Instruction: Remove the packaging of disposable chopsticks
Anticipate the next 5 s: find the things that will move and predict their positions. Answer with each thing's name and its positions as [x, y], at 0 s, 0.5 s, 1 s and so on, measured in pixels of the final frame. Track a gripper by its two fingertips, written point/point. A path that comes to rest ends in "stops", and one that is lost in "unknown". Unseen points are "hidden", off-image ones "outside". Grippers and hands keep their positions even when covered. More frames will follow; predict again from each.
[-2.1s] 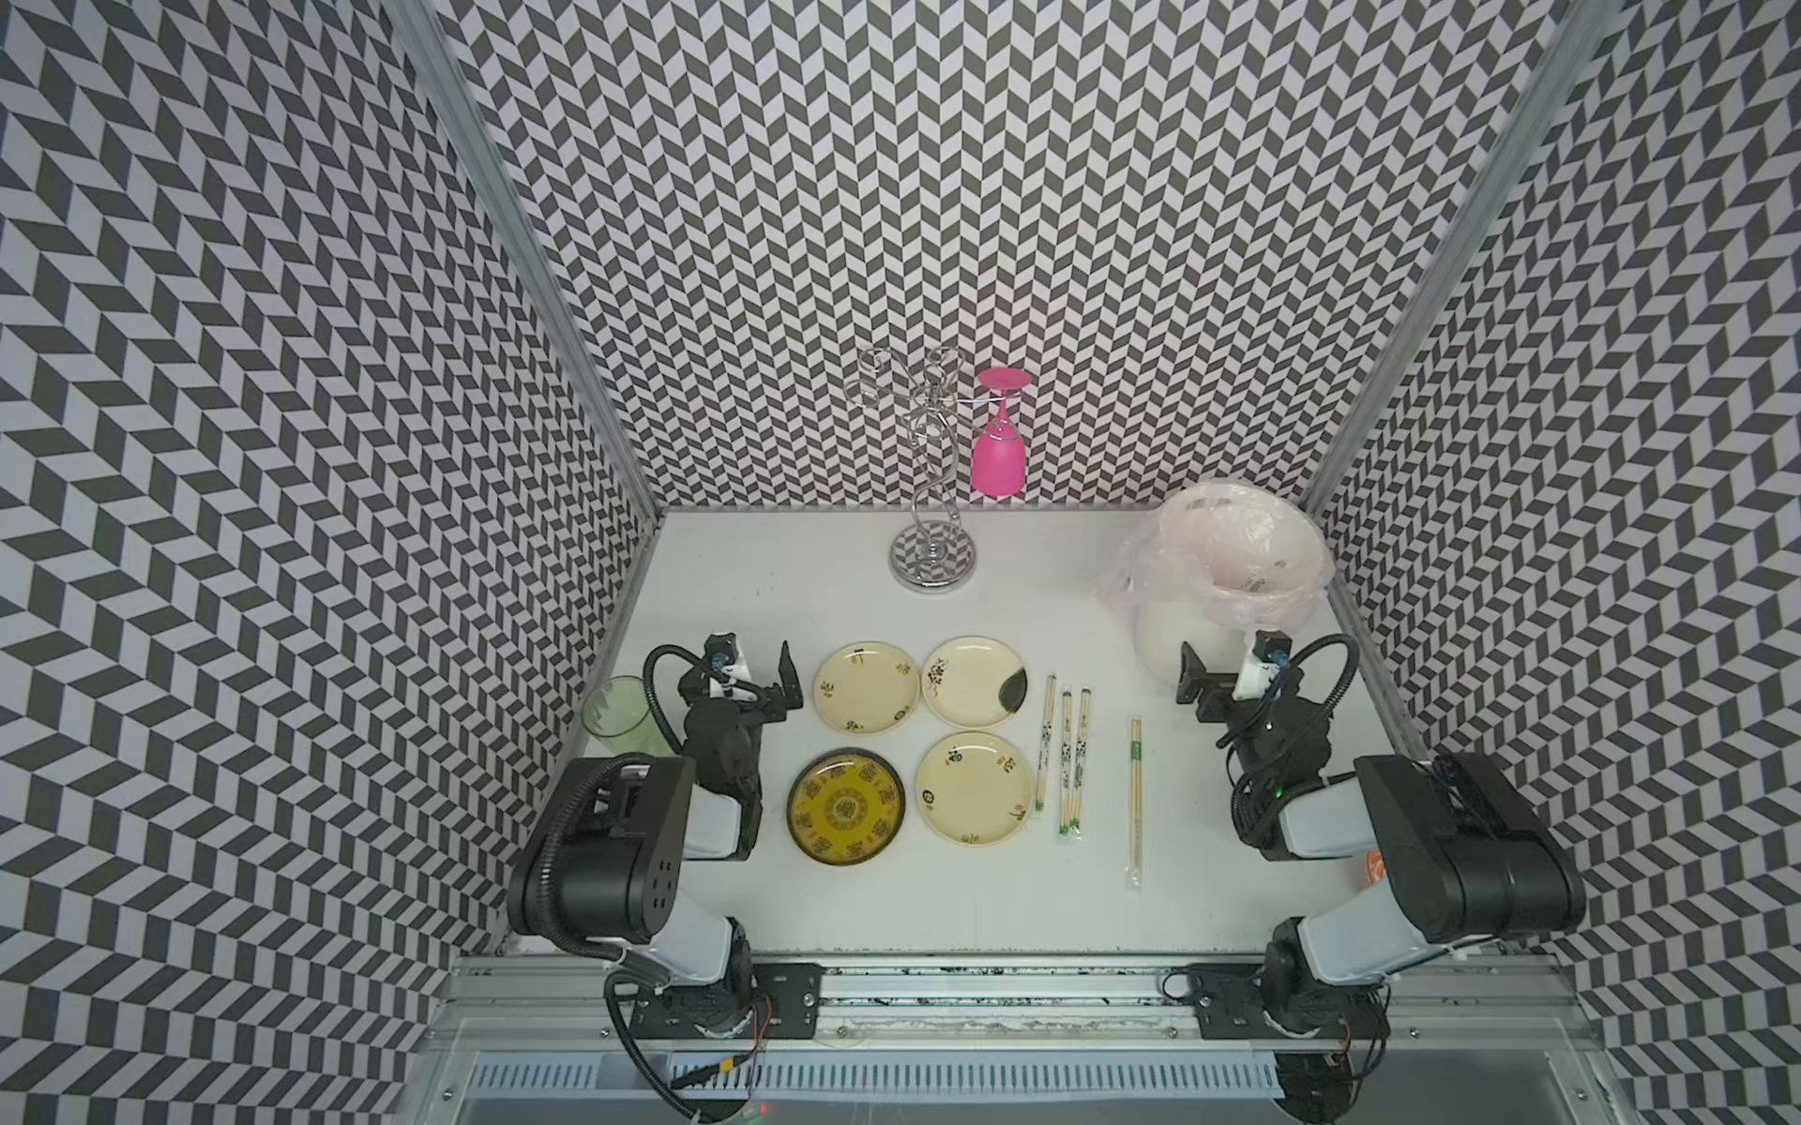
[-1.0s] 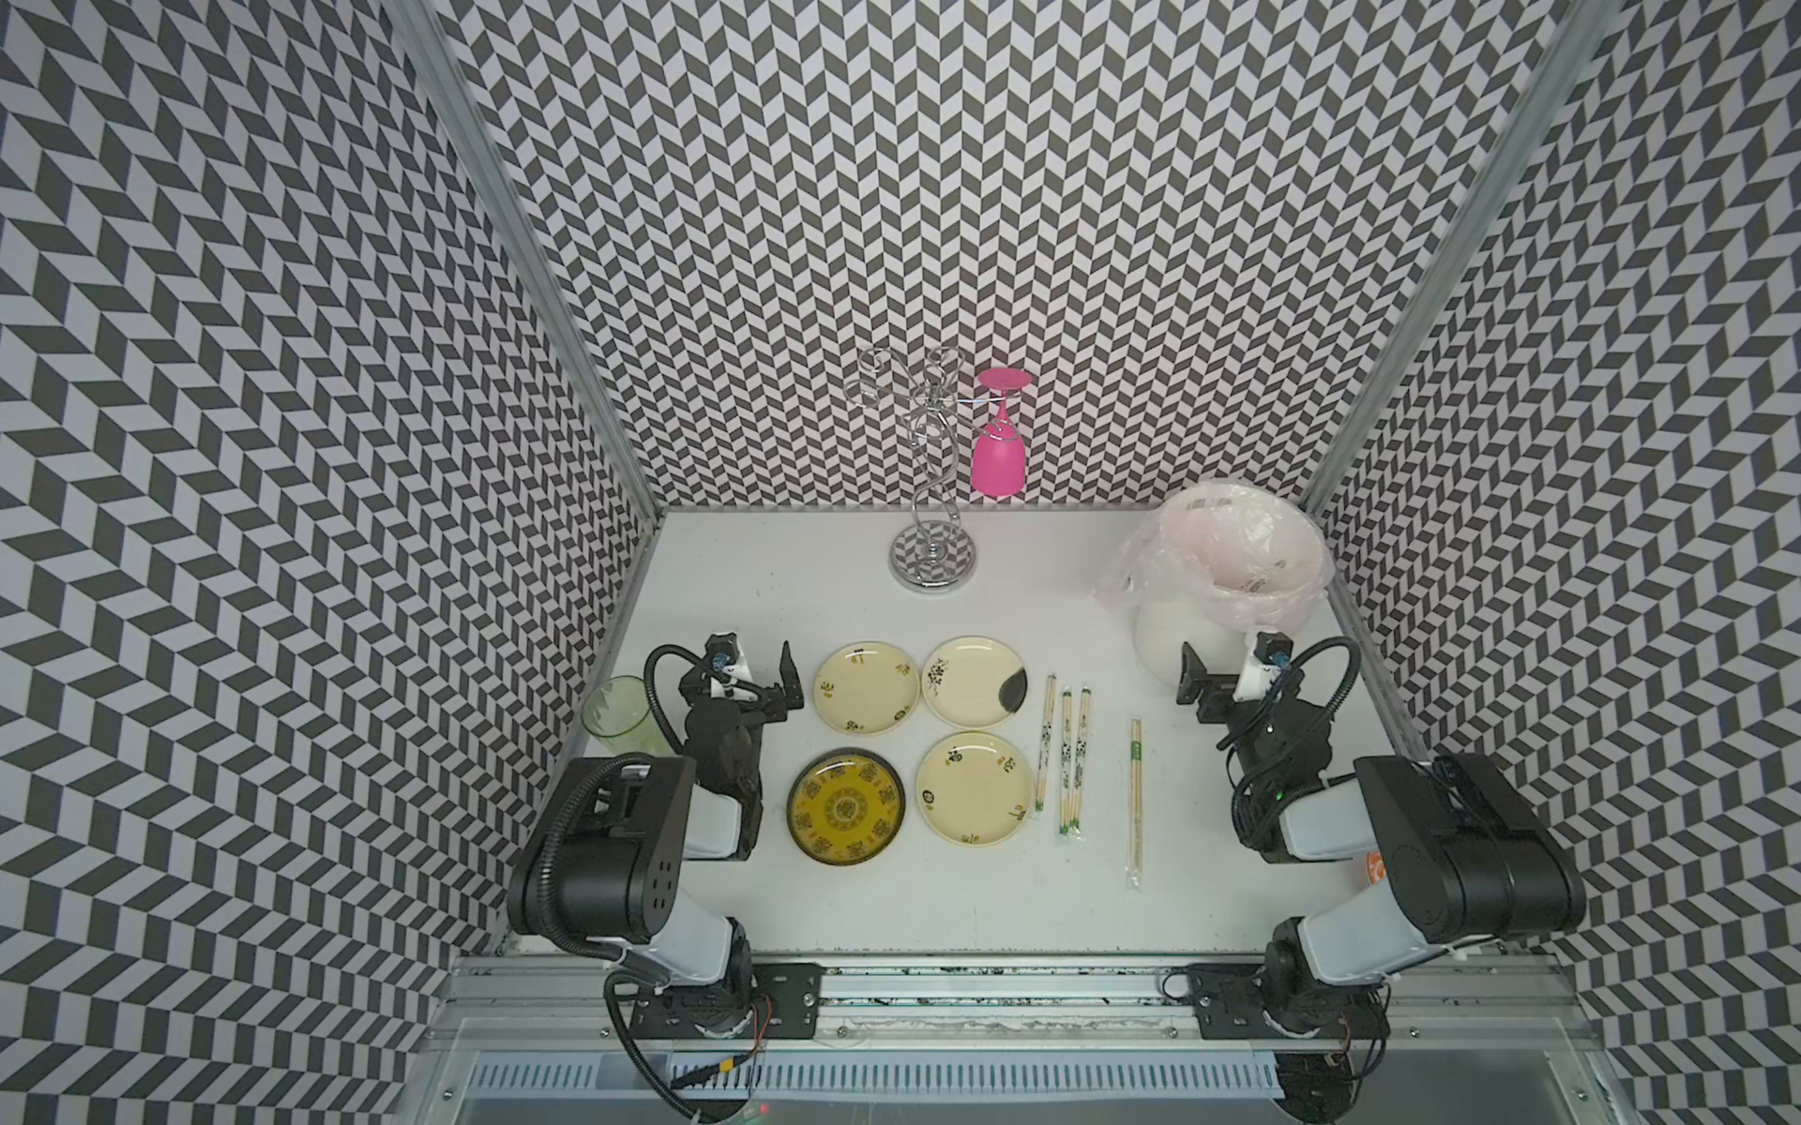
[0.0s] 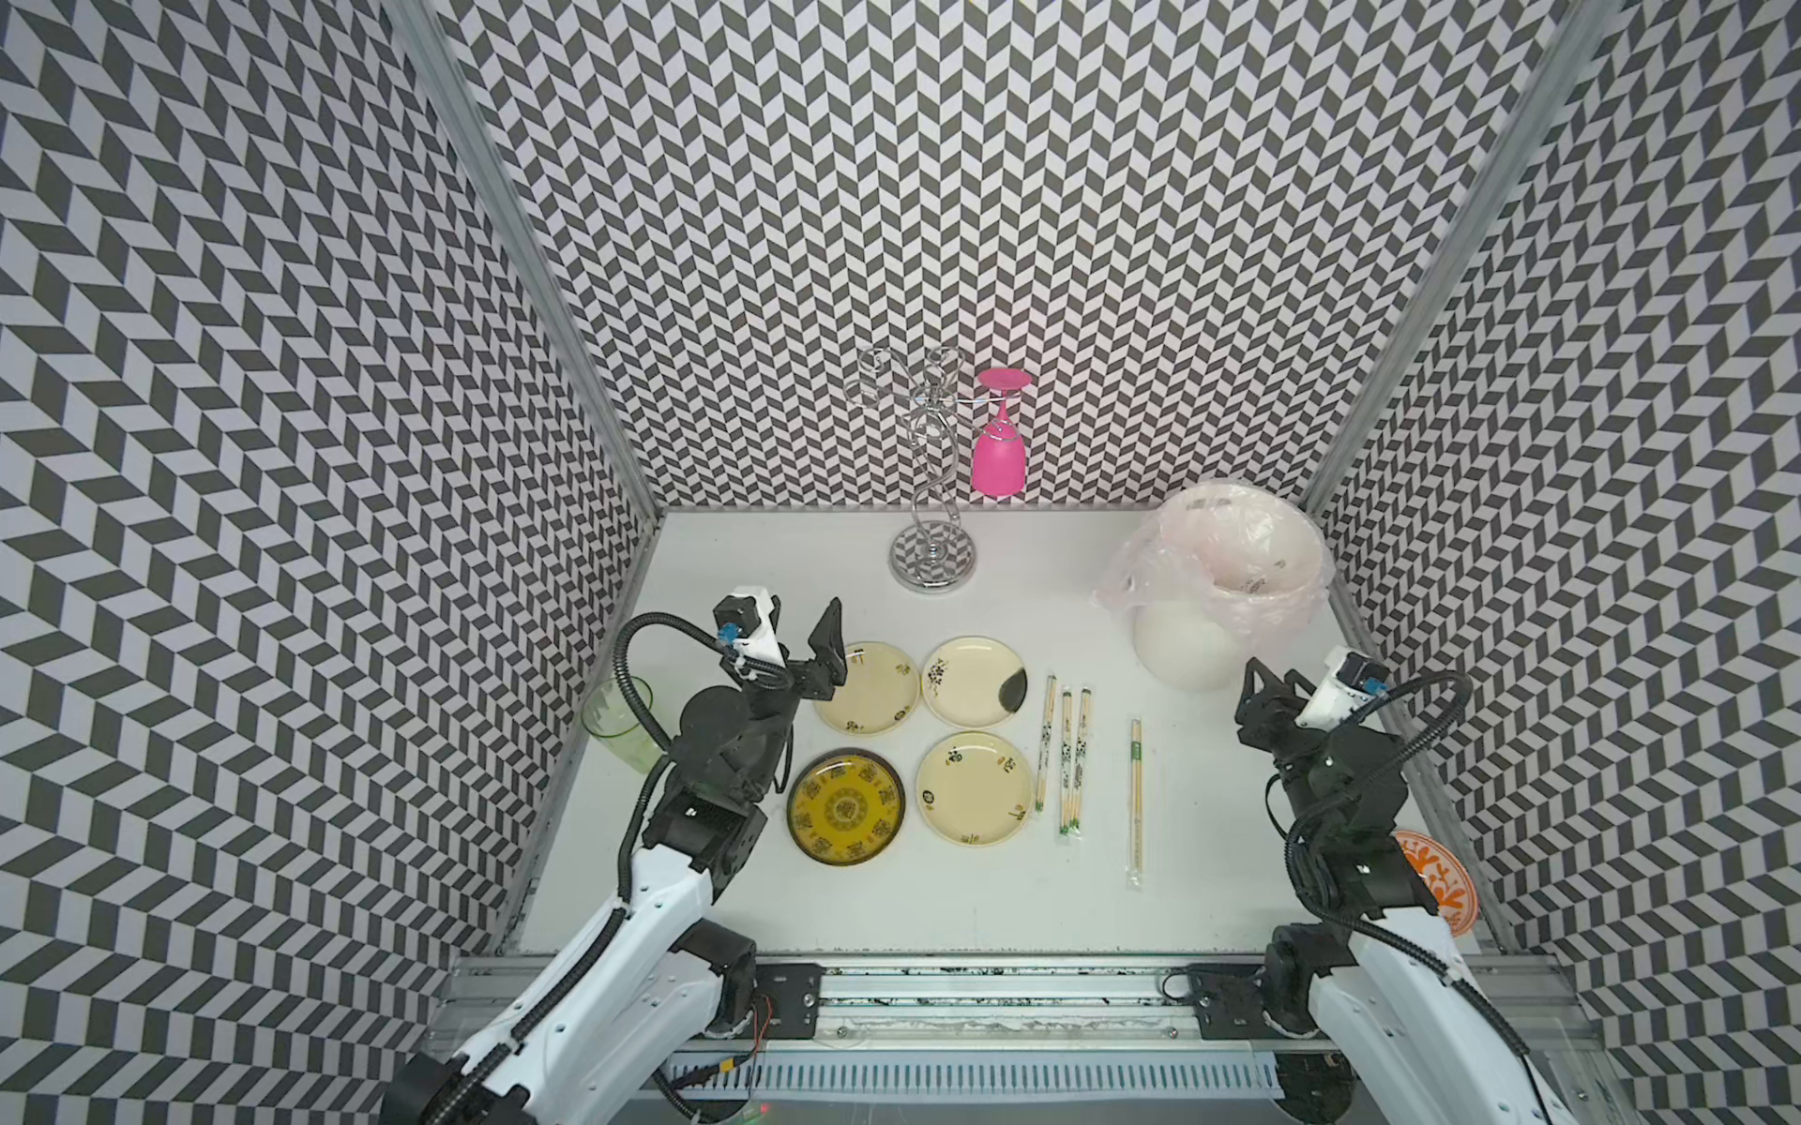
robot's left gripper: [779, 598]/[836, 601] [857, 612]/[909, 631] [890, 655]/[936, 701] [892, 663]/[937, 710] [895, 668]/[939, 716] [897, 670]/[941, 718] [906, 670]/[951, 712] [1028, 696]/[1071, 717] [1152, 828]/[1187, 846] [1111, 852]/[1147, 871] [1112, 869]/[1130, 880]
robot's right gripper: [1249, 660]/[1283, 672] [1122, 731]/[1150, 735] [1123, 801]/[1146, 804] [1127, 824]/[1151, 825] [1123, 818]/[1133, 818] [1127, 826]/[1130, 826] [1132, 788]/[1135, 788] [1170, 747]/[1174, 748] [1357, 623]/[1362, 626] [1362, 634]/[1367, 637] [1332, 638]/[1337, 640]

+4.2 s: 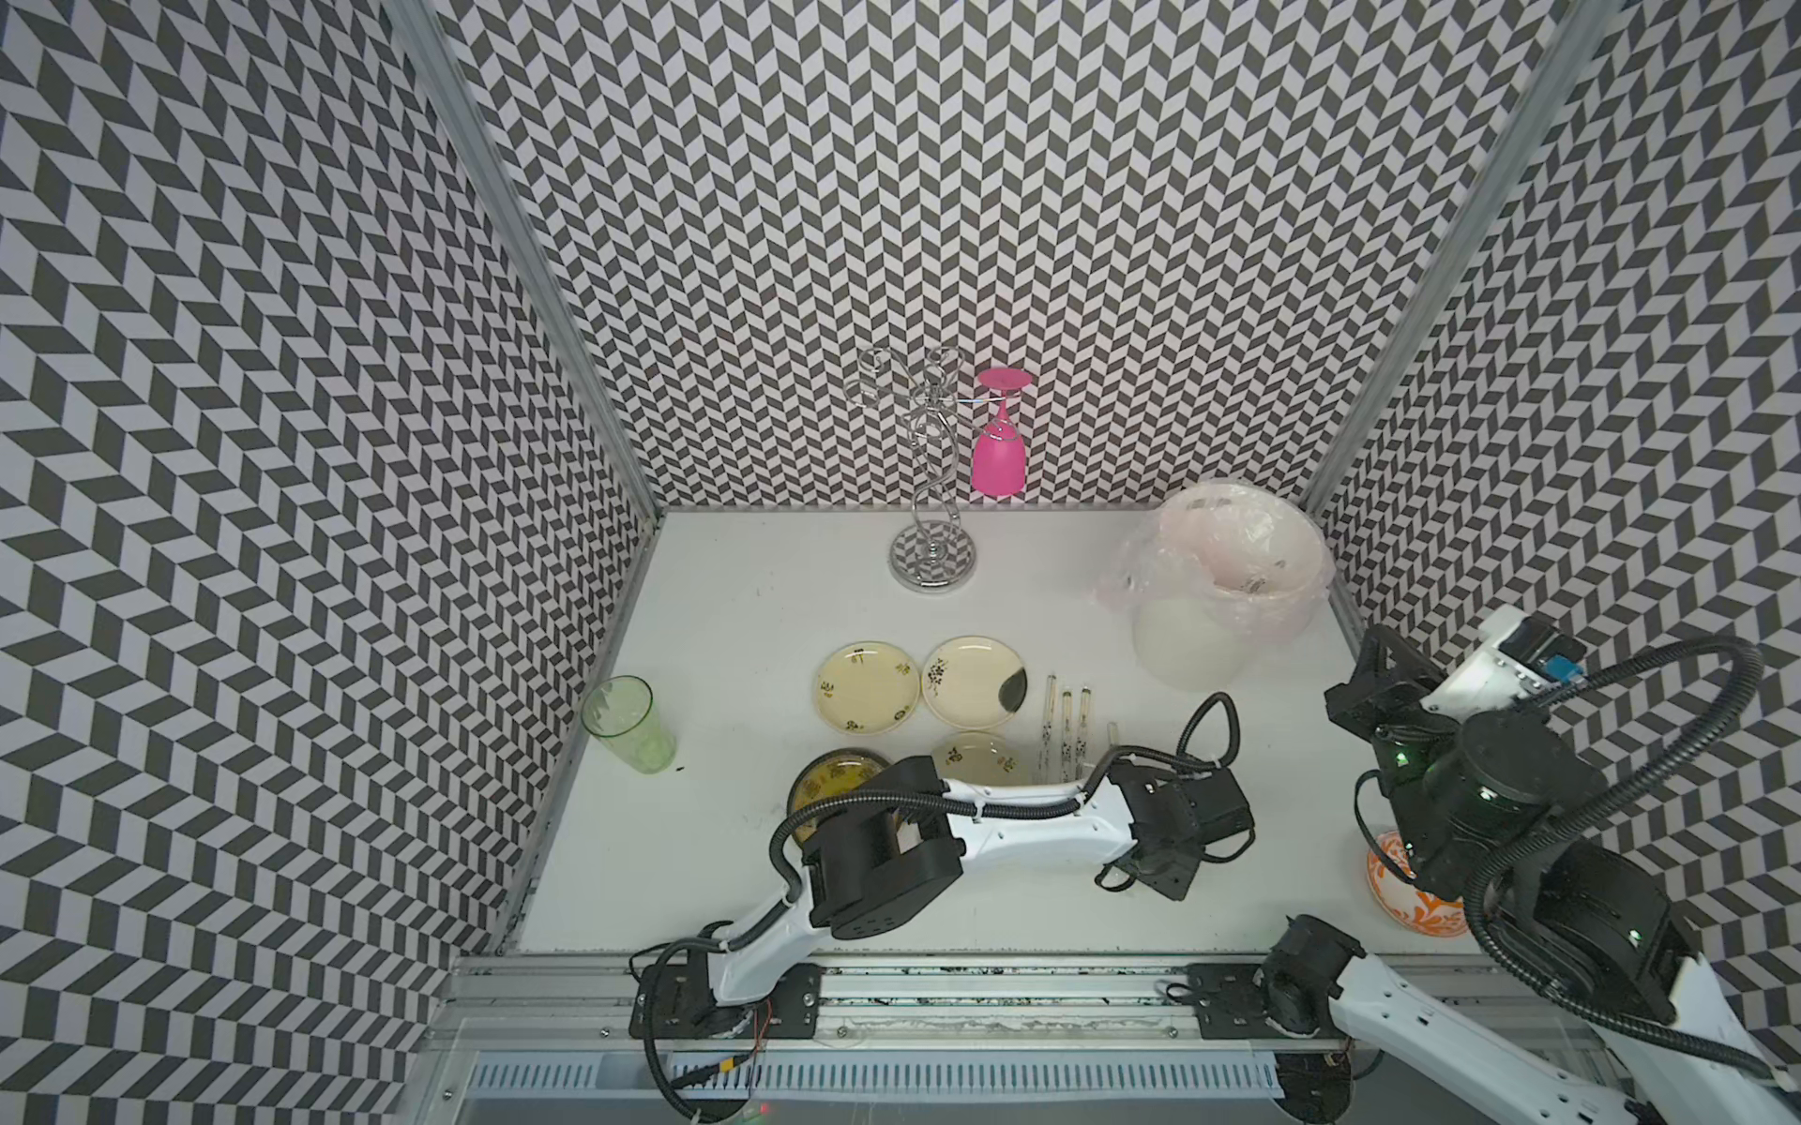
pair of wooden chopsticks: [1117, 799] hidden hidden hidden [1100, 712] [1073, 745] [1064, 768] stops
clear wrapper with green label: [1117, 807] hidden hidden hidden [1098, 714] [1072, 750] [1064, 773] stops
robot's left gripper: [1141, 851]/[1175, 871] [1110, 855]/[1145, 874] [1113, 872]/[1119, 877] [1092, 856]/[1093, 857] [1080, 783]/[1081, 784] [1036, 740]/[1037, 740] [992, 698]/[1025, 709] [1052, 812]/[1085, 828] [1052, 797]/[1078, 809] [1057, 796]/[1071, 802] [1060, 791]/[1064, 793]
robot's right gripper: [1369, 625]/[1374, 628] [1342, 639]/[1347, 642] [1327, 638]/[1333, 640] [1307, 636]/[1312, 638] [1260, 626]/[1264, 627] [1143, 662]/[1176, 662] [1094, 675]/[1131, 662] [1274, 642]/[1315, 645] [1252, 655]/[1297, 658] [1246, 656]/[1291, 659] [1237, 657]/[1282, 659]

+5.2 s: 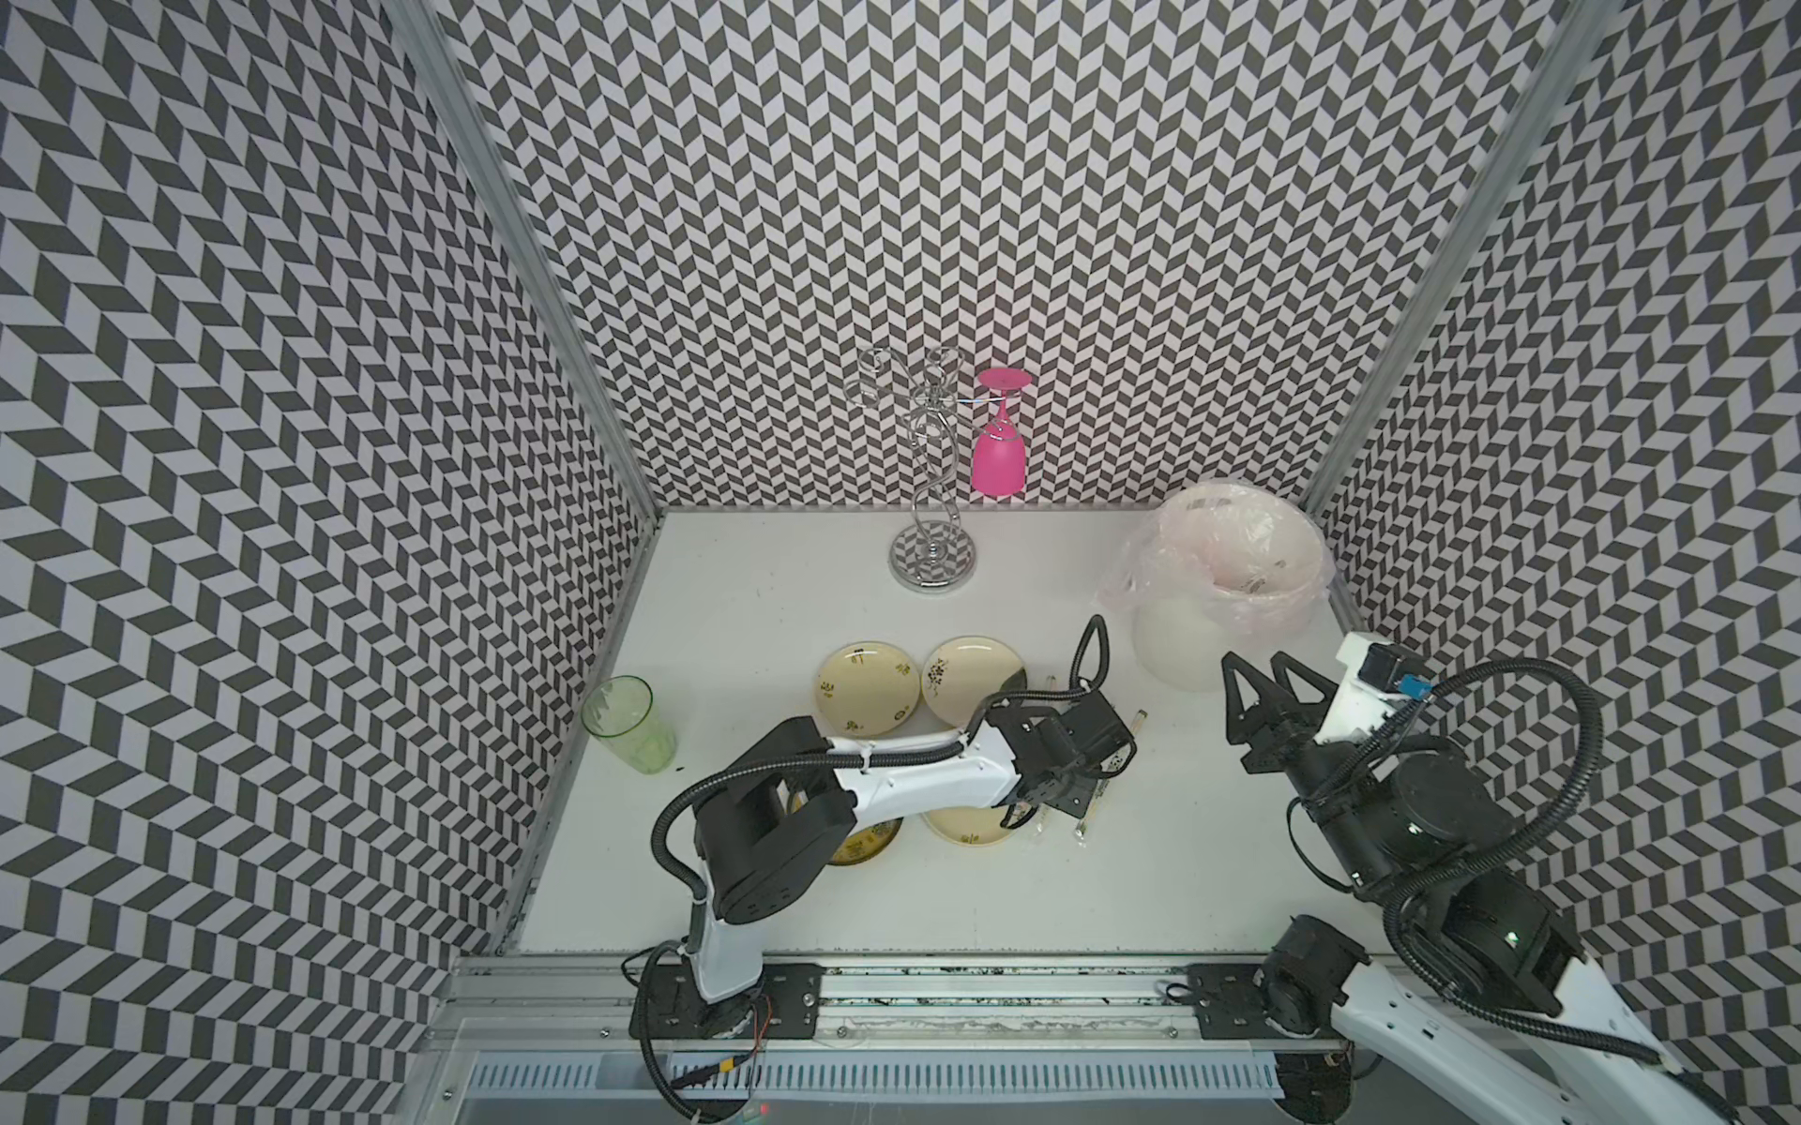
pair of wooden chopsticks: [1058, 759] [1072, 761] [1086, 762] [1103, 757] [1106, 748] [1127, 702] [1145, 658] [1145, 658] [1134, 660] [1122, 690] [1097, 706]
clear wrapper with green label: [1058, 765] [1071, 766] [1083, 768] [1100, 762] [1103, 754] [1124, 708] [1143, 664] [1143, 664] [1129, 664] [1114, 693] [1091, 707]
robot's left gripper: [1063, 776]/[1067, 778] [1086, 764]/[1090, 766] [1072, 792]/[1076, 794] [1093, 785]/[1096, 787] [1099, 784]/[1103, 786] [1079, 760]/[1109, 778] [1065, 744]/[1093, 770] [1093, 759]/[1095, 761] [1064, 739]/[1066, 740] [1041, 712]/[1041, 713] [1023, 711]/[1024, 711]
robot's right gripper: [1224, 655]/[1269, 655] [1198, 656]/[1243, 651] [1138, 680]/[1170, 680] [1118, 719]/[1139, 728] [1100, 717]/[1103, 719] [1116, 663]/[1120, 664] [1137, 613]/[1139, 612] [1130, 621]/[1132, 619] [1123, 636]/[1125, 633] [1102, 691]/[1105, 685] [1051, 709]/[1055, 702]

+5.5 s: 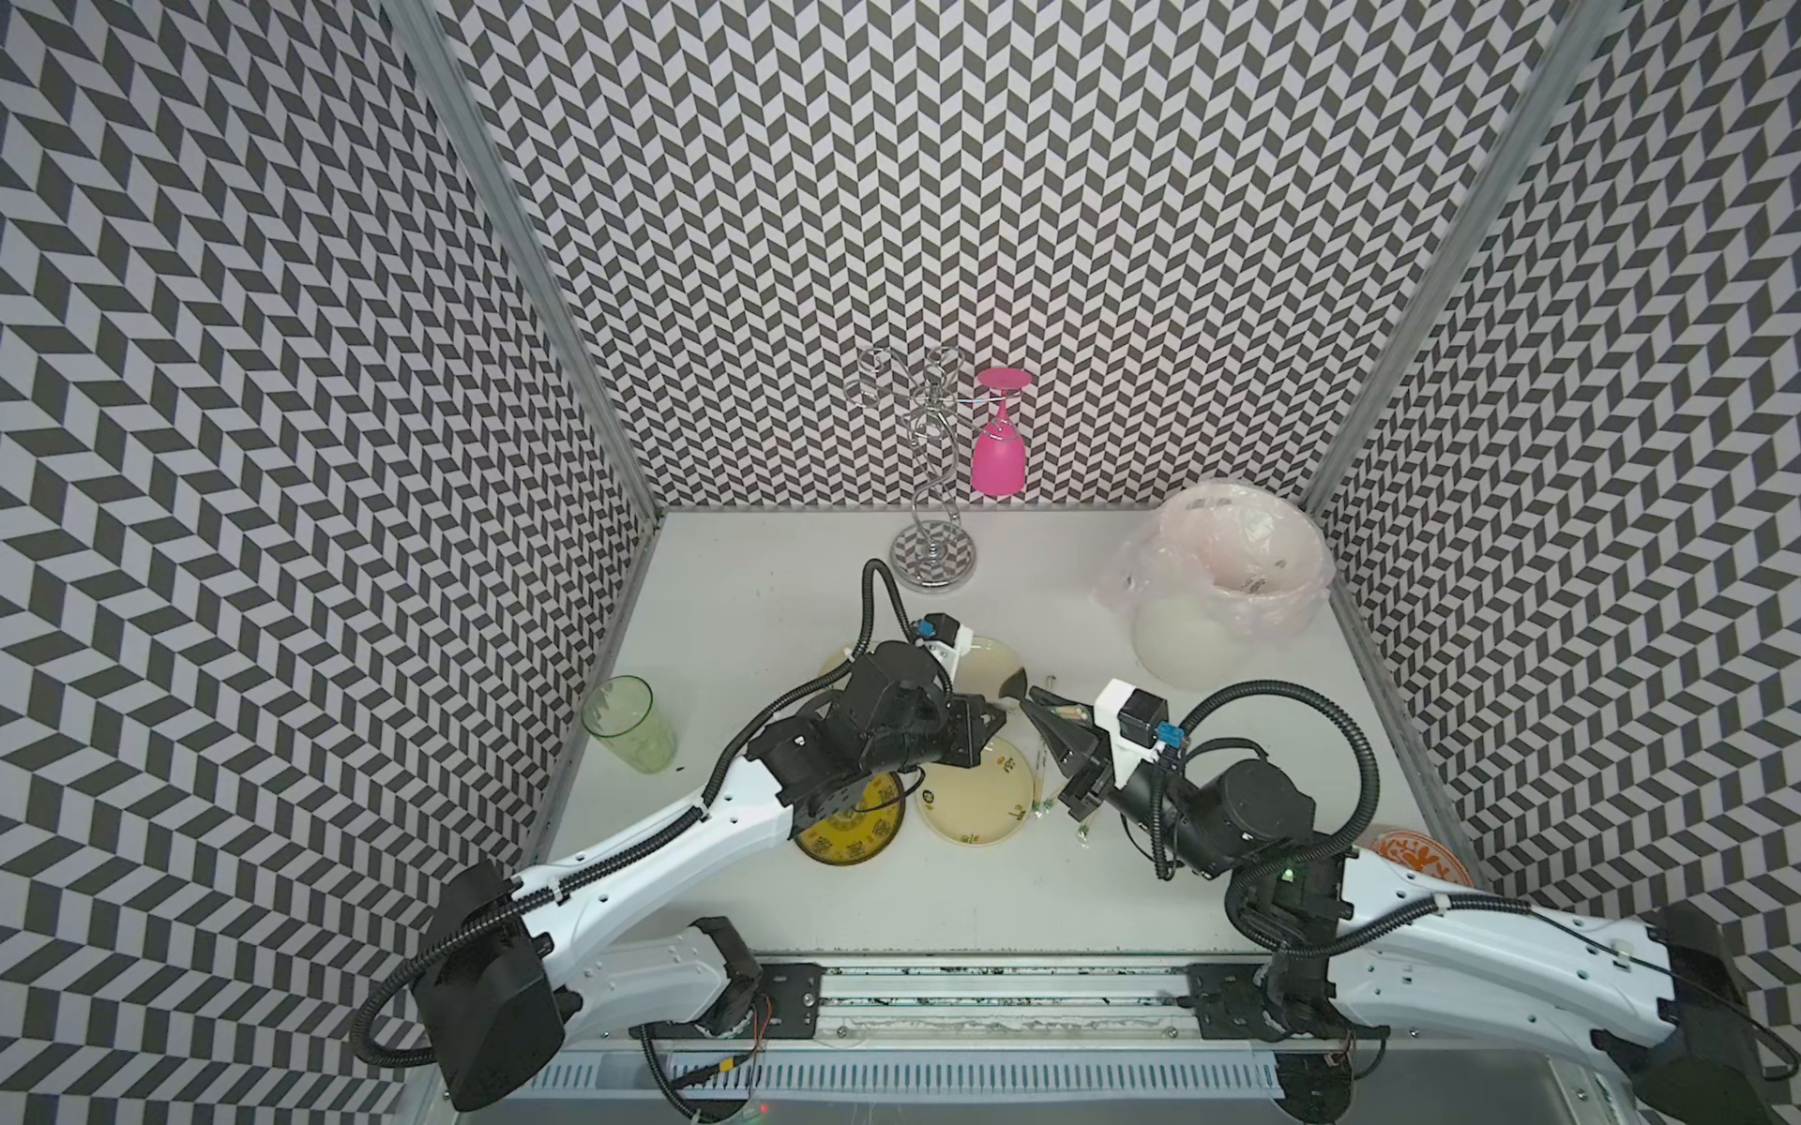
pair of wooden chopsticks: [1072, 712] [1039, 709] [1032, 700] [1047, 691] [1054, 693] [1066, 695] [1082, 676] [1081, 656] [1041, 669] [1031, 672] [985, 638]
clear wrapper with green label: [1072, 714] [1041, 712] [1043, 709] [1063, 703] [1070, 704] [1077, 704] [1095, 688] [1100, 668] [1055, 675] [1045, 678] [1010, 641]
robot's left gripper: [1008, 716]/[1010, 717] [981, 682]/[982, 682] [1003, 688]/[1004, 688] [1035, 698]/[1036, 698] [1041, 694]/[1055, 703] [971, 697]/[1001, 729] [930, 651]/[950, 670] [923, 603]/[923, 657] [922, 585]/[920, 638] [925, 623]/[925, 627] [869, 607]/[868, 611]
robot's right gripper: [1014, 711]/[1018, 705] [999, 715]/[1004, 709] [1019, 712]/[1022, 710] [1039, 708]/[1042, 706] [1046, 702]/[1050, 700] [1069, 705]/[1072, 702] [1091, 691]/[1094, 687] [1100, 672]/[1100, 668] [1053, 683]/[1053, 679] [1040, 681]/[1041, 677] [1046, 712]/[1063, 638]

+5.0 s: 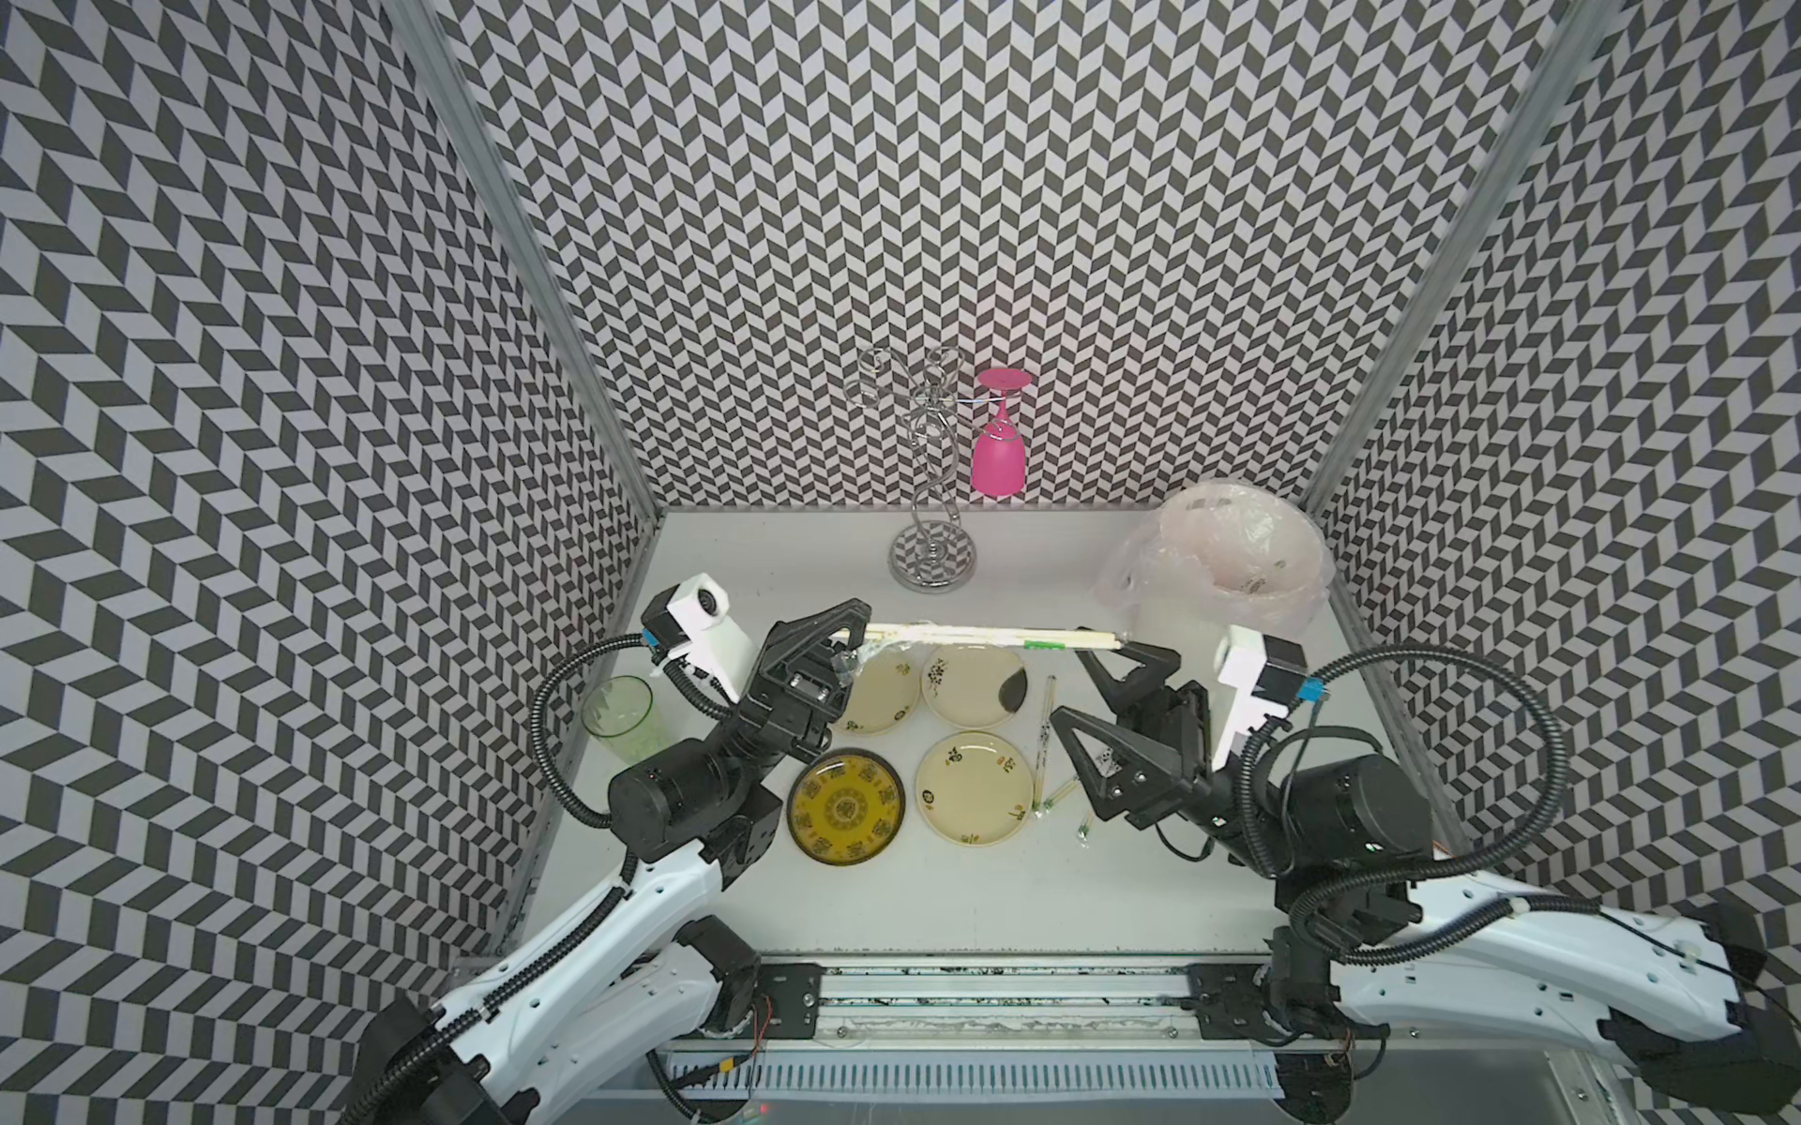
pair of wooden chopsticks: [982, 636] [980, 643] [976, 654] [974, 658] [971, 658] [926, 655] [875, 644] [884, 624] [905, 616] stops
clear wrapper with green label: [1007, 638] [1005, 646] [998, 657] [998, 661] [1012, 659] [1120, 627] [1168, 487] [1266, 408] [1287, 468] [1308, 460] [1284, 514]
robot's left gripper: [864, 606]/[863, 611] [865, 612]/[864, 616] [863, 625]/[861, 630] [862, 627]/[860, 631] [861, 627]/[860, 631] [807, 639]/[807, 643] [759, 647]/[759, 651] [776, 625]/[777, 629] [813, 609]/[815, 612] stops
robot's right gripper: [1056, 709]/[1073, 636] [1107, 680]/[1121, 626] [1091, 668]/[1100, 637] [1099, 658]/[1103, 643] [1109, 651]/[1110, 648] [1209, 592]/[1211, 590] [1310, 452]/[1314, 452] [1337, 392]/[1340, 392] [1325, 458]/[1328, 459] [1361, 468]/[1364, 468] [1351, 502]/[1353, 503]

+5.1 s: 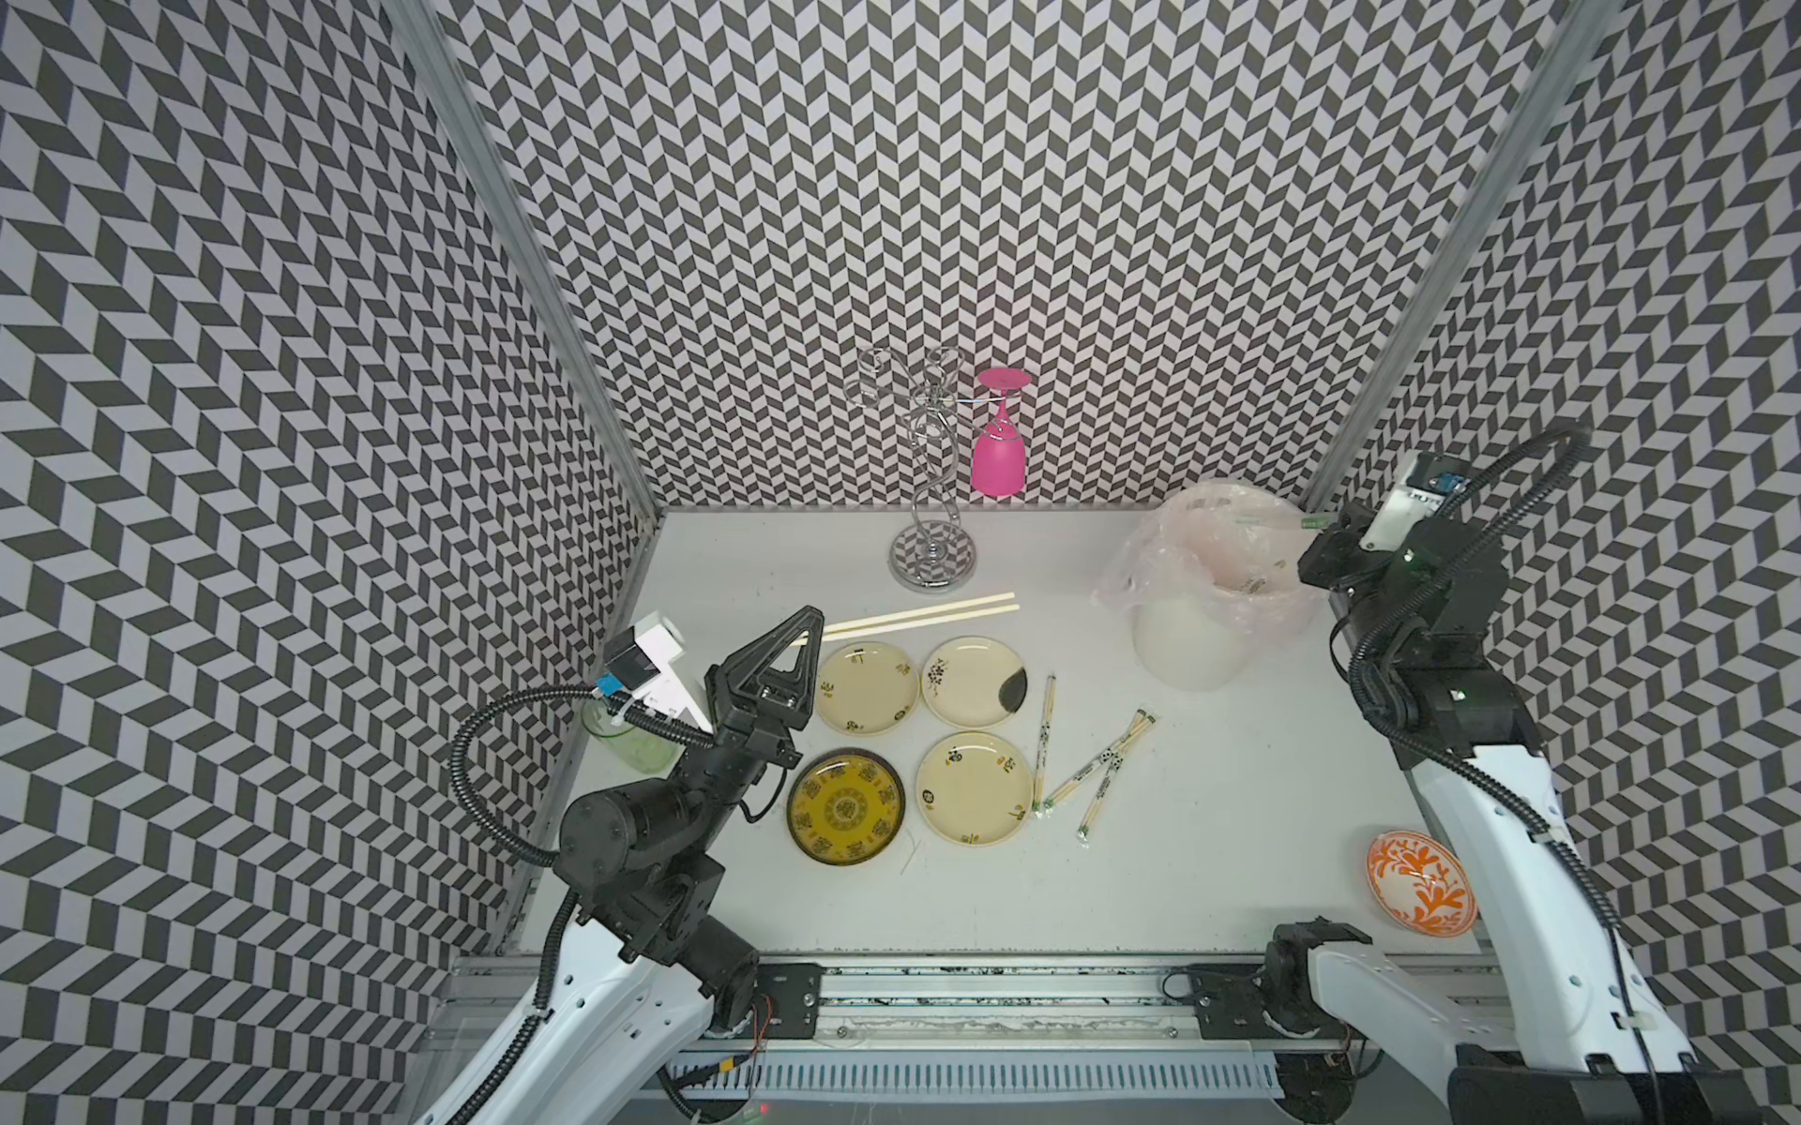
pair of wooden chopsticks: [917, 616] [915, 619] [920, 616] [936, 590] [940, 635] [942, 656] [930, 653] [929, 622] [926, 621] [881, 665] [881, 689]
clear wrapper with green label: [1280, 523] [1249, 571] [1249, 579] hidden [1255, 579] stops
robot's left gripper: [821, 609]/[823, 611] [821, 611]/[823, 614] [837, 607]/[839, 608] [891, 552]/[894, 554] [927, 595]/[928, 598] [929, 616]/[930, 621] [924, 621]/[925, 625] [741, 542]/[818, 558] [724, 580]/[799, 585] [688, 583]/[766, 580] [741, 606]/[799, 594]
robot's right gripper: [1346, 506]/[1348, 507] [1259, 541]/[1262, 542] [1241, 494]/[1297, 503] [1070, 557]/[1091, 516] [964, 677]/[966, 632] [939, 695]/[940, 666] [937, 681]/[937, 676] [932, 640]/[933, 638] [919, 631]/[921, 630] [865, 677]/[867, 676] [866, 690]/[868, 690]

